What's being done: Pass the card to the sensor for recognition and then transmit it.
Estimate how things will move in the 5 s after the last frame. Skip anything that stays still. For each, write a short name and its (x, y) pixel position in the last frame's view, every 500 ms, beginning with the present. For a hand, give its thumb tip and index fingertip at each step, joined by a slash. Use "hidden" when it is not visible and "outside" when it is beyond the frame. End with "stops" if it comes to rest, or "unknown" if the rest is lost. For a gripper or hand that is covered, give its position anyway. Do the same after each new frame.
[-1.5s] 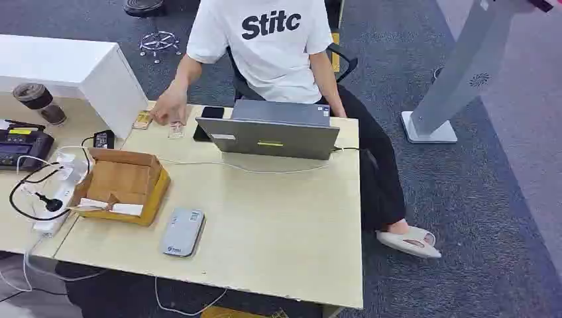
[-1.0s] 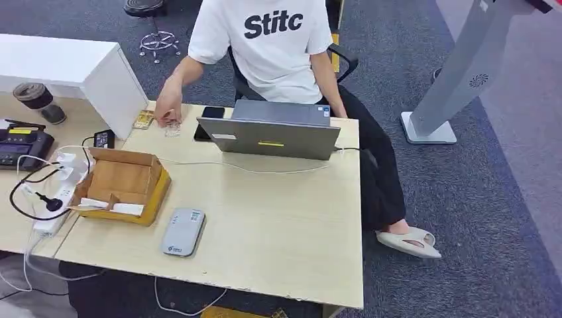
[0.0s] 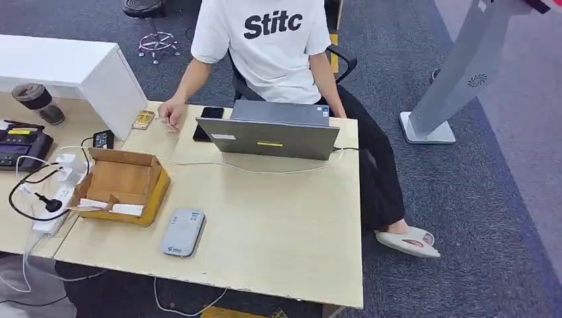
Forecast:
pale printed card: (169, 123) (134, 122) (98, 121) (110, 132) (119, 131) (134, 139) (147, 163) (142, 196) (141, 216) (156, 216) (169, 218)
five-fingered robot hand: outside outside (93, 146)/(44, 93) (119, 138)/(84, 82) (121, 136)/(101, 103) (132, 142)/(127, 134) (149, 165)/(145, 155) (141, 198)/(140, 188) (141, 219)/(142, 208) (156, 219)/(158, 209) (169, 220)/(170, 211)
human hand on the left: (172, 122)/(162, 119) (137, 117)/(127, 118) (102, 112)/(92, 117) (113, 125)/(102, 125) (121, 125)/(110, 125) (137, 128)/(128, 126) (161, 132)/(153, 127) (166, 138)/(158, 134) (167, 139)/(159, 136) (166, 139)/(158, 137) (162, 140)/(153, 139)

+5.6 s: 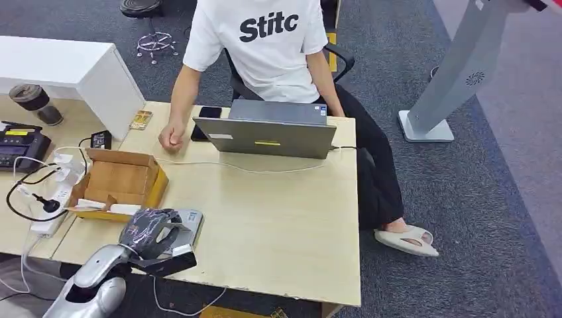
pale printed card: (175, 226) (175, 228) (165, 220) (144, 184) (136, 147) (138, 133) (140, 119) stops
five-fingered robot hand: (176, 228)/(177, 219) (177, 231)/(178, 221) (165, 222)/(166, 213) (142, 187)/(141, 177) (125, 152)/(123, 138) (109, 147)/(98, 112) (92, 142)/(72, 85) (72, 174)/(59, 116) (51, 206)/(46, 146) (36, 233)/(35, 173) (40, 243)/(35, 186)
human hand on the left: (172, 143)/(163, 144) (172, 143)/(163, 144) (169, 142)/(159, 142) (162, 138)/(153, 135) (135, 144)/(125, 142) (139, 128)/(130, 125) (143, 112)/(135, 108) (148, 124)/(140, 120) (154, 136)/(145, 133) (155, 145)/(145, 143) (140, 147)/(127, 146)

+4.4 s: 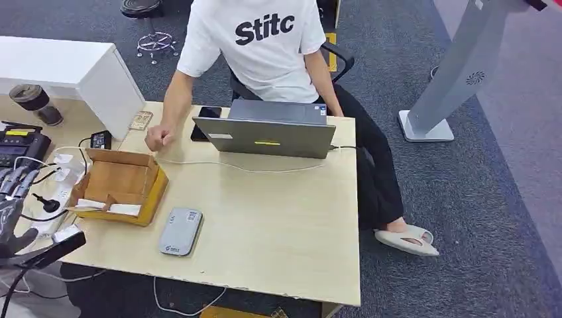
thin light card: (82, 208) (82, 208) (82, 208) (82, 208) (82, 208) (82, 208) (82, 208) (82, 208) (85, 210) (85, 209) (75, 189)
five-fingered robot hand: (35, 231)/(35, 170) (39, 241)/(35, 184) (43, 252)/(35, 197) (52, 249)/(44, 196) (61, 238)/(56, 186) (66, 228)/(62, 176) (73, 221)/(70, 172) (82, 222)/(83, 177) (88, 215)/(90, 199) (88, 213)/(89, 204) (78, 192)/(80, 183)
human hand on the left: (158, 145)/(148, 142) (143, 147)/(131, 145) (127, 149)/(113, 148) (121, 150)/(106, 150) (121, 150)/(106, 150) (121, 150)/(105, 150) (120, 150)/(104, 150) (120, 151)/(104, 150) (118, 153)/(103, 152) (118, 153)/(103, 153) (122, 149)/(107, 149)

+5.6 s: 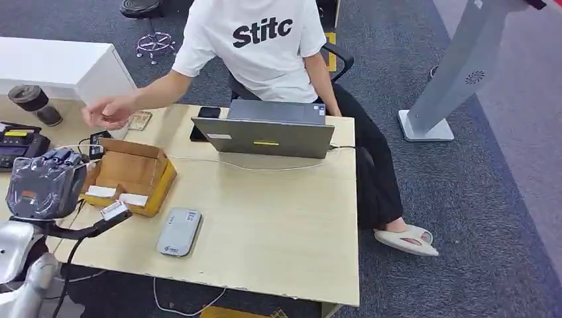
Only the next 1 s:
thin light card: (84, 163) (113, 124) (133, 105)
five-fingered robot hand: (85, 168)/(83, 158) (113, 129)/(113, 117) (123, 134)/(122, 103)
human hand on the left: (103, 119)/(86, 119) (119, 121)/(105, 118) (131, 102)/(119, 101)

